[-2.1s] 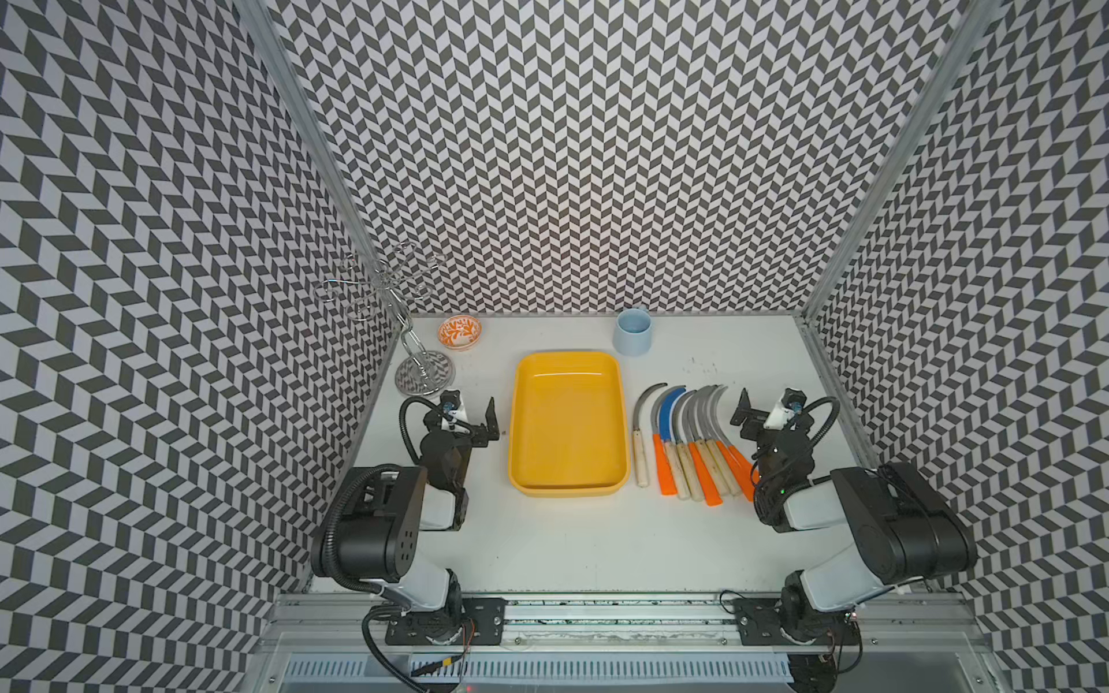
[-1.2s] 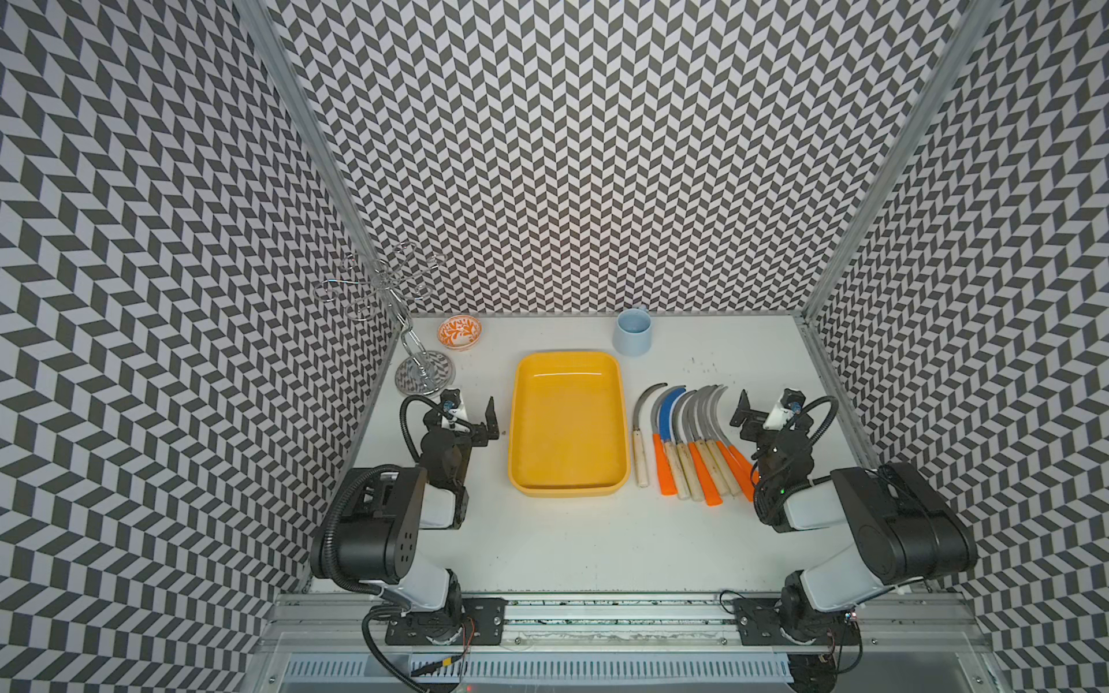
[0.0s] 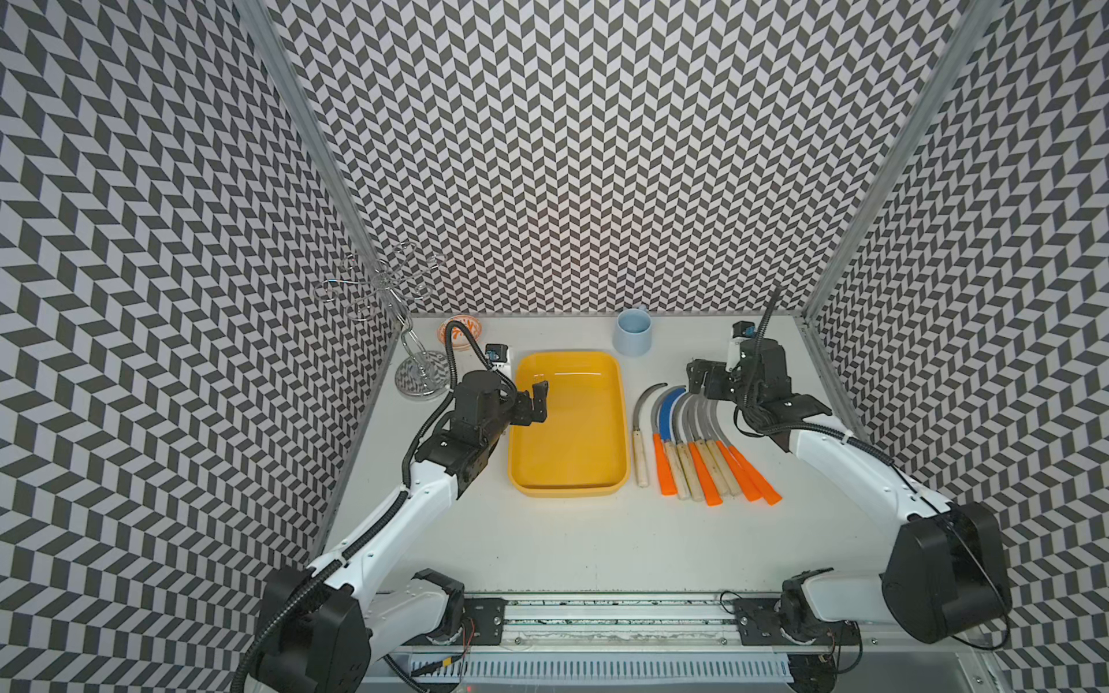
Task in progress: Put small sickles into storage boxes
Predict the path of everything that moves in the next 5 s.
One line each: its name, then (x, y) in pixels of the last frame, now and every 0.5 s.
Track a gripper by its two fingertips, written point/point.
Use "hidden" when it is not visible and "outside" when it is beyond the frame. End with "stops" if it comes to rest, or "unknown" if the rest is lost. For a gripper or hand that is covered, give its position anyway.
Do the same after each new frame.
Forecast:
blue-bladed sickle with wooden handle: (671, 440) (671, 440) (671, 440) (671, 440) (671, 440) (670, 432) (669, 410) (661, 397) (631, 393) (613, 401) (599, 408)
robot's left gripper: (500, 382)/(544, 384) (505, 434)/(548, 432) (506, 460)/(551, 459) (508, 461)/(553, 463) (512, 462)/(556, 463) (516, 454)/(560, 455) (524, 446)/(567, 446) (527, 435)/(570, 436) (515, 428)/(557, 426) (505, 435)/(546, 431) (501, 443)/(543, 439)
robot's right gripper: (686, 368)/(727, 371) (667, 432)/(709, 433) (677, 467)/(692, 467) (674, 475)/(685, 474) (671, 478)/(681, 477) (670, 467)/(679, 466) (670, 444)/(679, 443) (660, 429)/(669, 428) (625, 429)/(634, 428) (601, 439)/(609, 438) (593, 446)/(601, 445)

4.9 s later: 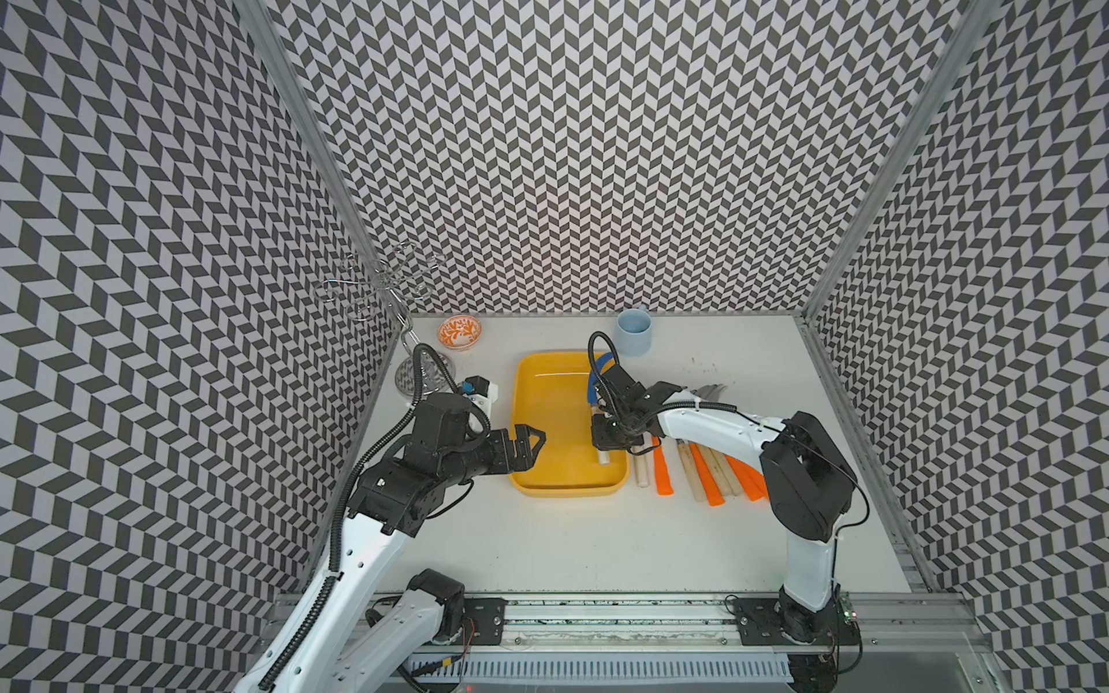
blue-bladed sickle with wooden handle: (600, 407) (595, 413) (579, 426) stops
robot's left gripper: (502, 441)/(544, 437) (499, 448)/(542, 444) (498, 449)/(541, 445) (498, 447)/(541, 443) (499, 440)/(542, 436) (505, 440)/(548, 434) (536, 452)/(578, 449) (580, 460)/(620, 470) (596, 454)/(633, 470) stops
robot's right gripper: (594, 443)/(602, 443) (591, 452)/(599, 451) (580, 462)/(588, 460) (572, 465)/(596, 460) (568, 445)/(609, 437) (585, 426)/(627, 419) (636, 434)/(679, 432) (676, 467)/(697, 466) (682, 478)/(699, 477) (682, 476)/(691, 476) (680, 467)/(690, 467)

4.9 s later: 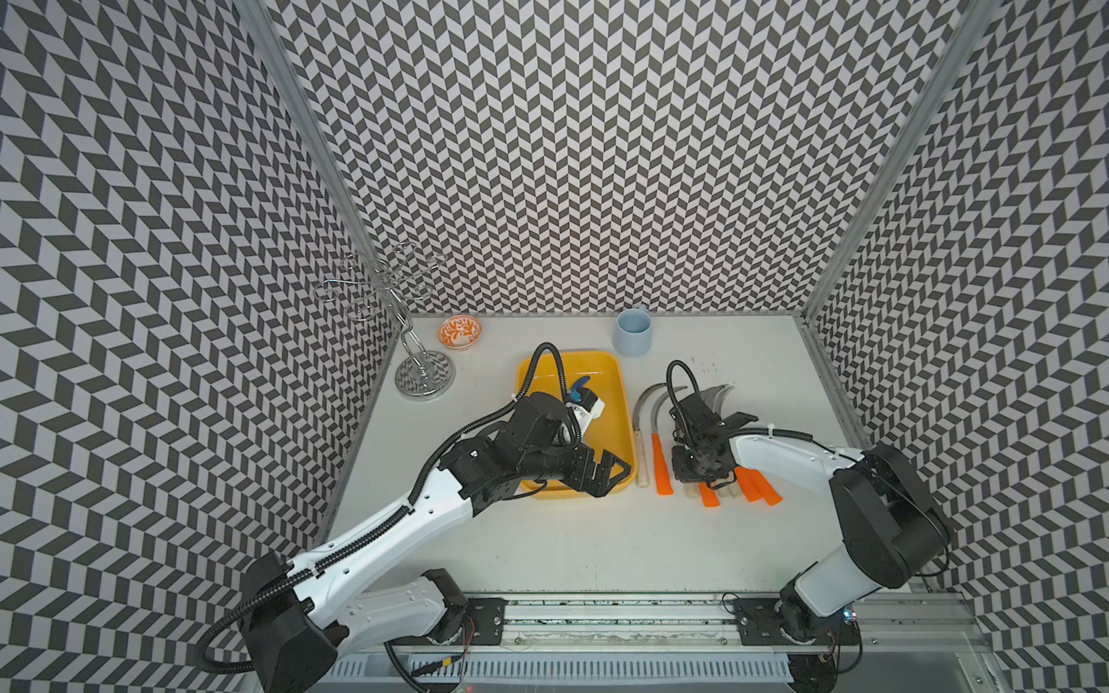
grey sickle with wooden handle: (683, 440) (676, 411) (665, 393) (636, 401) (607, 409) (599, 423) stops
robot's left gripper: (591, 452)/(628, 470) (567, 436)/(606, 448) (545, 434)/(586, 439) (522, 448)/(562, 445) (514, 470)/(553, 464) (513, 471)/(553, 464) (514, 472)/(553, 465) (516, 465)/(556, 459) (530, 461)/(567, 455) (556, 475)/(593, 473) (568, 490)/(604, 489)
robot's right gripper: (682, 474)/(692, 474) (672, 440)/(682, 440) (660, 423)/(669, 423) (623, 423)/(633, 422) (603, 442)/(612, 439) (604, 460)/(612, 457) (597, 460)/(610, 456) (593, 447)/(612, 441) (615, 418)/(635, 416) (654, 453)/(674, 451) (657, 479)/(676, 478)

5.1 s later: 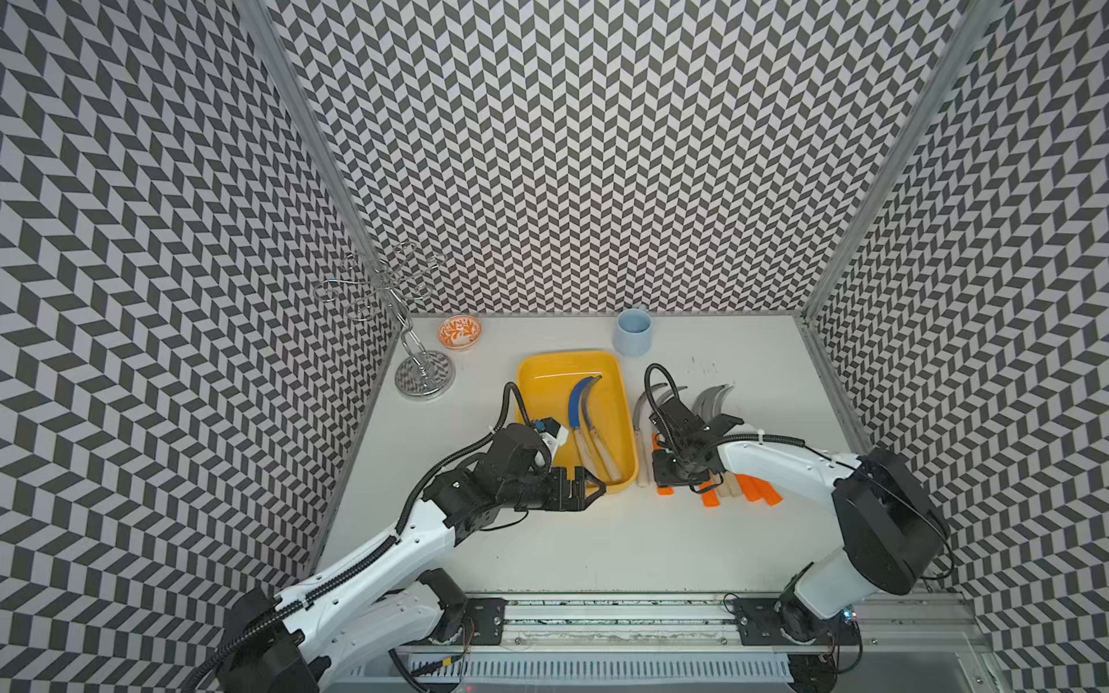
grey sickle with orange handle: (660, 445) (662, 445) (663, 442) (668, 435) (671, 430) (674, 424) (656, 415) (638, 406) (620, 397) (584, 412) (567, 426)
robot's left gripper: (568, 490)/(604, 489) (565, 489)/(603, 489) (564, 487)/(601, 487) (568, 470)/(606, 470) (565, 461)/(603, 461) (561, 456)/(599, 456) (559, 449)/(597, 449) (547, 434)/(585, 432) (520, 430)/(557, 424) (509, 443)/(546, 435) (506, 452)/(543, 442)
robot's right gripper: (655, 479)/(674, 478) (654, 480)/(667, 480) (658, 480)/(669, 479) (665, 469)/(677, 469) (669, 460)/(680, 460) (671, 459)/(683, 459) (669, 450)/(681, 450) (661, 428)/(673, 428) (624, 431)/(636, 429) (590, 453)/(602, 451) (570, 463)/(581, 461)

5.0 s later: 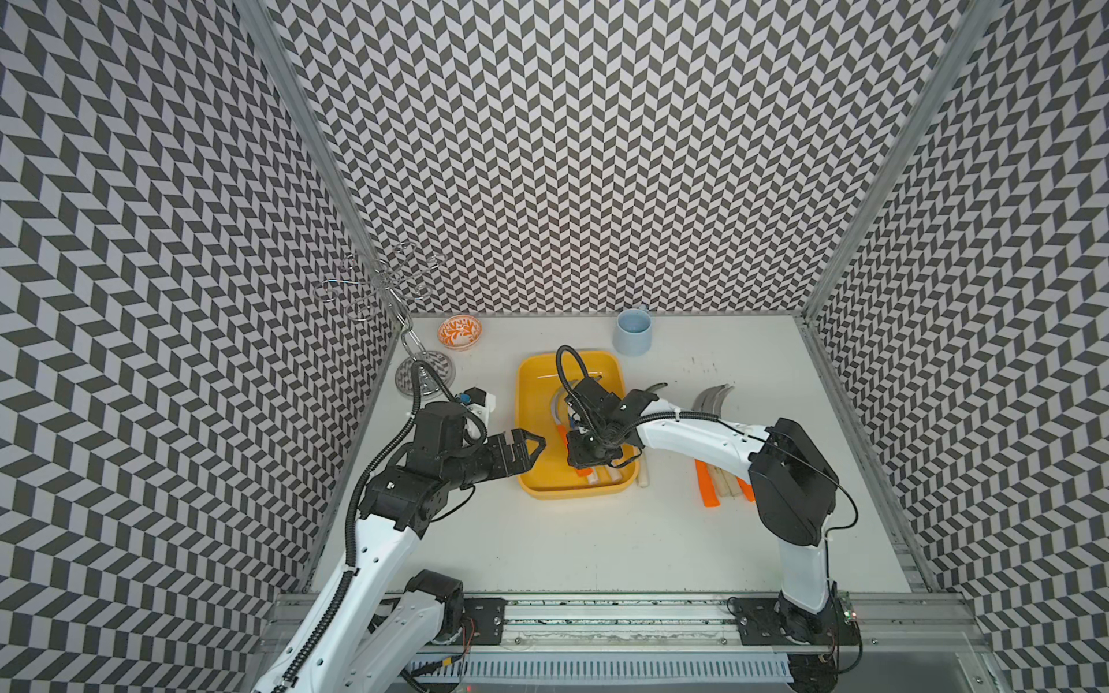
grey sickle with wooden handle: (643, 435) (643, 435) (643, 435) (643, 435) (643, 435) (643, 435) (644, 434) (652, 433) (656, 433) (660, 423) (654, 407)
robot's left gripper: (506, 452)/(543, 442) (505, 455)/(543, 446) (509, 455)/(546, 445) (524, 454)/(558, 445) (554, 470)/(589, 465) (563, 480)/(599, 477) (565, 472)/(602, 472) (558, 470)/(595, 469) (554, 465)/(591, 464) (551, 458)/(588, 456) (543, 444)/(580, 440)
robot's right gripper: (570, 463)/(581, 461) (562, 470)/(574, 468) (564, 466)/(582, 462) (582, 440)/(618, 435) (632, 445)/(670, 446) (644, 461)/(684, 462) (639, 461)/(668, 463) (646, 459)/(659, 460) (649, 460)/(657, 461) (657, 450)/(665, 451) (652, 436)/(660, 436)

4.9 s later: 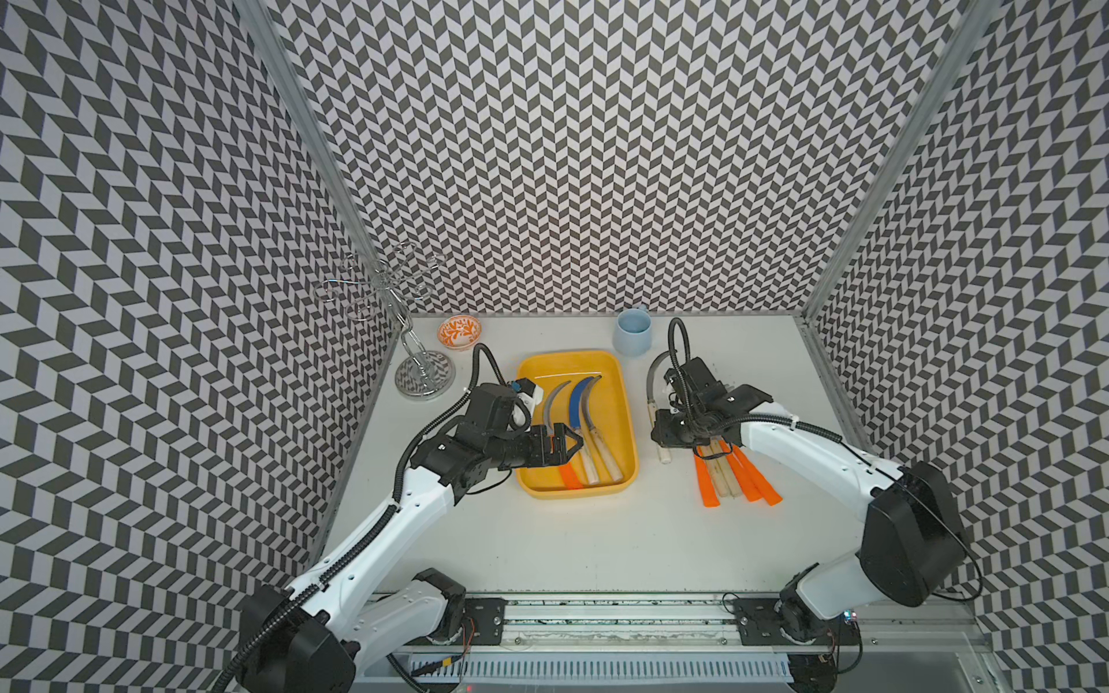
grey sickle with wooden handle: (659, 407) (622, 408) (594, 415) (574, 427) stops
robot's left gripper: (544, 446)/(581, 442) (529, 439)/(566, 432) (513, 451)/(549, 441) (508, 458)/(545, 447) (508, 462)/(544, 450) (509, 463)/(545, 451) (518, 459)/(552, 448) (544, 465)/(578, 457) (574, 491)/(610, 488) (593, 510)/(631, 512) (592, 509)/(630, 510)
robot's right gripper: (653, 437)/(662, 437) (627, 432)/(634, 431) (591, 454)/(599, 453) (573, 464)/(581, 463) (571, 465)/(578, 463) (565, 455)/(581, 452) (568, 440)/(604, 434) (605, 446)/(646, 442) (659, 469)/(703, 471) (674, 484)/(715, 487) (678, 489)/(710, 492)

